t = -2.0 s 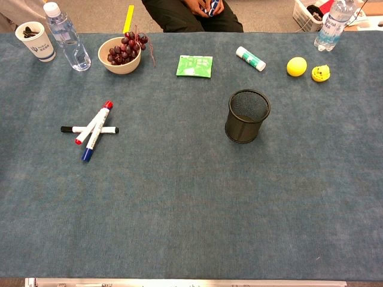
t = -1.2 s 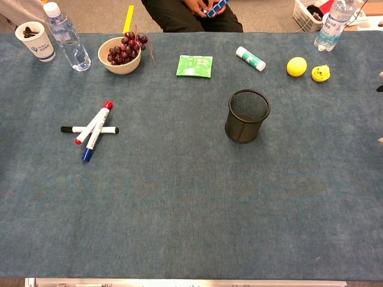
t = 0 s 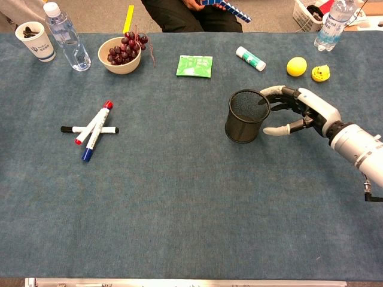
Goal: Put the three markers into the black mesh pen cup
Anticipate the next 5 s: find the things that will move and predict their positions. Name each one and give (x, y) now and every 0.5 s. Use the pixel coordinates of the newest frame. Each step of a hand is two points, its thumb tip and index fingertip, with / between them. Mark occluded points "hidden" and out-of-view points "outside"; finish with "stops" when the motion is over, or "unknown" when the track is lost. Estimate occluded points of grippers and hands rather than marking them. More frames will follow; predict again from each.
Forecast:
black mesh pen cup: (247, 116) (240, 115) (234, 111) (258, 81) (313, 36) (340, 32) (347, 35) (353, 34) (354, 33) (361, 30) (370, 28)
blue-capped marker: (96, 135) (96, 135) (96, 135) (96, 135) (96, 135) (96, 135) (96, 135) (96, 135) (96, 135) (97, 135) (106, 139)
left robot hand: outside outside outside outside (21, 117)/(39, 89) (60, 128)/(75, 113) (75, 137)/(84, 128) (79, 141)/(88, 133) (76, 139)/(90, 129) (85, 139)/(101, 126) (88, 140)/(108, 122)
right robot hand: (264, 130)/(259, 94) (239, 129)/(238, 90) (229, 124)/(225, 93) (252, 97)/(248, 61) (306, 54)/(311, 11) (334, 52)/(340, 6) (342, 54)/(349, 9) (348, 54)/(356, 8) (350, 52)/(357, 7) (357, 49)/(364, 5) (365, 47)/(373, 3)

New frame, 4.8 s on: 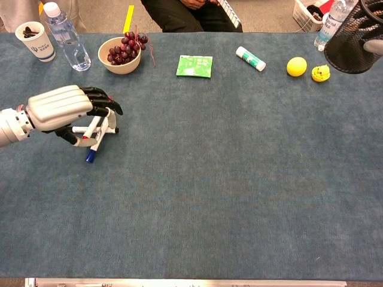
black mesh pen cup: (369, 27) (371, 29) (372, 28) (374, 27) (374, 26) (376, 26) (378, 26) (380, 27) (382, 27) (382, 26) (374, 30)
red-capped marker: (97, 118) (98, 118) (98, 119) (98, 119) (101, 118) (103, 118) (103, 118) (105, 118) (105, 118) (105, 117) (109, 114)
blue-capped marker: (99, 136) (117, 142) (122, 144) (126, 146) stops
left robot hand: (96, 142)/(113, 127) (75, 138)/(102, 115) (79, 140)/(100, 122) (84, 141)/(99, 128) (92, 141)/(104, 131) (94, 141)/(105, 132) (93, 140)/(102, 132) (98, 141)/(106, 133) (100, 140)/(109, 132) (102, 138)/(108, 130) (104, 130)/(108, 120)
right robot hand: (364, 46)/(372, 3) (366, 48)/(374, 4) (368, 47)/(375, 3) (369, 46)/(377, 3) (370, 44)/(377, 2) (372, 44)/(379, 2) (375, 44)/(381, 2) (377, 45)/(382, 3) (382, 44)/(382, 3) outside outside

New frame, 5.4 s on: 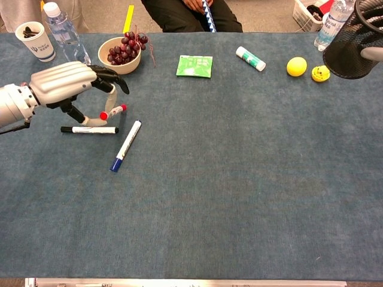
black mesh pen cup: (366, 33) (315, 51) (257, 69) (201, 86) (167, 93) (147, 93) (138, 90) (172, 66) (223, 35) (251, 33) (261, 36)
red-capped marker: (114, 112) (107, 90) (95, 67) (87, 46) (91, 42) (106, 56) (125, 85) (169, 69) (222, 40) (247, 36) (256, 40)
left robot hand: (106, 122)/(108, 111) (98, 97)/(98, 85) (85, 68)/(83, 54) (73, 41)/(69, 25) (76, 33)/(73, 17) (93, 48)/(92, 32) (109, 67)/(130, 37) (85, 77)/(104, 51) (64, 89)/(76, 71) (85, 113)/(95, 97) (99, 126)/(107, 112)
right robot hand: (361, 53)/(368, 8) (310, 69)/(313, 26) (252, 87)/(249, 47) (197, 104)/(189, 66) (163, 109)/(156, 75) (143, 108)/(137, 76) (134, 105)/(129, 72) (167, 81)/(161, 47) (217, 51)/(213, 14) (244, 49)/(243, 11) (254, 53)/(254, 15)

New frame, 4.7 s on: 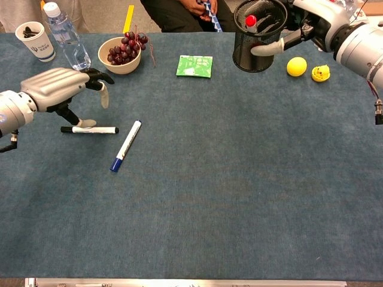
black mesh pen cup: (259, 35) (263, 37) (263, 39) (266, 39) (268, 39) (264, 42) (244, 53) (203, 78) (167, 101) (144, 101) (131, 101)
red-capped marker: (254, 38) (257, 41) (257, 43) (260, 43) (262, 44) (259, 47) (240, 57) (202, 83) (168, 106) (147, 106) (136, 106)
black-capped marker: (90, 130) (90, 130) (90, 130) (90, 130) (91, 130) (92, 122) (81, 94) (77, 61) (74, 33) (89, 33) (109, 40)
left robot hand: (95, 123)/(105, 107) (102, 129)/(108, 116) (102, 135)/(107, 123) (103, 136)/(107, 126) (104, 137)/(108, 128) (105, 128)/(108, 119) (92, 94)/(93, 83) (83, 54)/(80, 40) (75, 15)/(69, 2) (86, 7)/(80, 1) (108, 20)/(101, 8)
right robot hand: (251, 51)/(251, 13) (256, 54)/(256, 16) (256, 55)/(256, 18) (258, 55)/(259, 18) (261, 55)/(262, 18) (258, 58)/(258, 21) (239, 69)/(235, 32) (200, 94)/(193, 59) (163, 115)/(156, 83) (140, 115)/(135, 84) (126, 114)/(123, 84)

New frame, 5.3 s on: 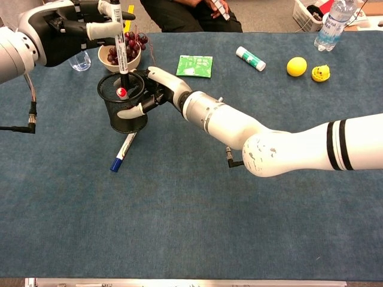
black mesh pen cup: (123, 102) (137, 92) (172, 74) (219, 49) (241, 39) (249, 40) (250, 40) (252, 39) (253, 38) (254, 36) (256, 34)
red-capped marker: (130, 106) (136, 94) (164, 72) (212, 48) (234, 37) (241, 38) (243, 39) (245, 38) (246, 36) (246, 35) (249, 31)
black-capped marker: (120, 44) (135, 61) (170, 63) (217, 39) (241, 29) (248, 31) (250, 31) (252, 30) (253, 29) (254, 27) (256, 24)
blue-capped marker: (126, 146) (126, 146) (126, 146) (126, 146) (126, 146) (126, 146) (126, 146) (126, 146) (122, 147) (109, 147) (108, 146)
left robot hand: (121, 27)/(114, 13) (110, 40)/(113, 20) (87, 57)/(99, 34) (80, 87)/(92, 67) (107, 120)/(117, 101) (131, 140)/(141, 119) (136, 141)/(147, 108) (133, 147)/(146, 115) (124, 152)/(139, 119) (110, 152)/(126, 119) (106, 145)/(119, 123)
right robot hand: (118, 114)/(116, 84) (131, 105)/(128, 75) (167, 88)/(162, 55) (214, 65)/(210, 29) (235, 54)/(233, 17) (242, 56)/(241, 18) (244, 56)/(243, 19) (245, 55)/(245, 17) (246, 53)/(246, 16) (247, 52)/(247, 15) (249, 49)/(249, 11)

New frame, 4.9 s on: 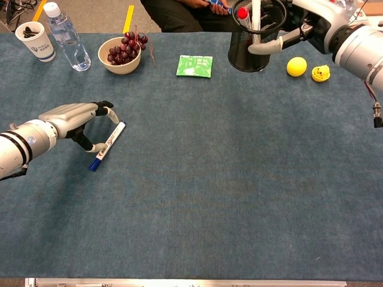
black mesh pen cup: (256, 33) (258, 34) (263, 31) (266, 30) (268, 29) (271, 27) (270, 27) (269, 29) (268, 29) (270, 28) (272, 27)
red-capped marker: (248, 31) (250, 32) (255, 29) (258, 27) (260, 27) (263, 25) stops
black-capped marker: (256, 24) (258, 24) (263, 21) (266, 20) (268, 20) (272, 18) (271, 18) (269, 19) (270, 20) (271, 19) (272, 17)
blue-capped marker: (108, 146) (109, 146) (112, 149) (114, 152) (113, 157) (109, 167) (109, 167) (109, 167) (109, 167) (109, 167) (107, 164)
left robot hand: (105, 145)/(118, 123) (109, 143)/(121, 124) (114, 143)/(126, 125) (120, 138)/(126, 125) (129, 138)/(128, 131) (130, 152)/(132, 143) (123, 156)/(134, 141) (122, 161)/(136, 139) (123, 165)/(141, 127) (123, 166)/(141, 129) (111, 169)/(132, 132)
right robot hand: (249, 49)/(249, 11) (251, 49)/(251, 12) (255, 47)/(257, 9) (258, 45)/(260, 8) (260, 45)/(262, 7) (263, 42)/(264, 5) (262, 43)/(263, 5) (261, 44)/(262, 6) (261, 44)/(262, 6) (262, 43)/(264, 5) (263, 42)/(265, 4)

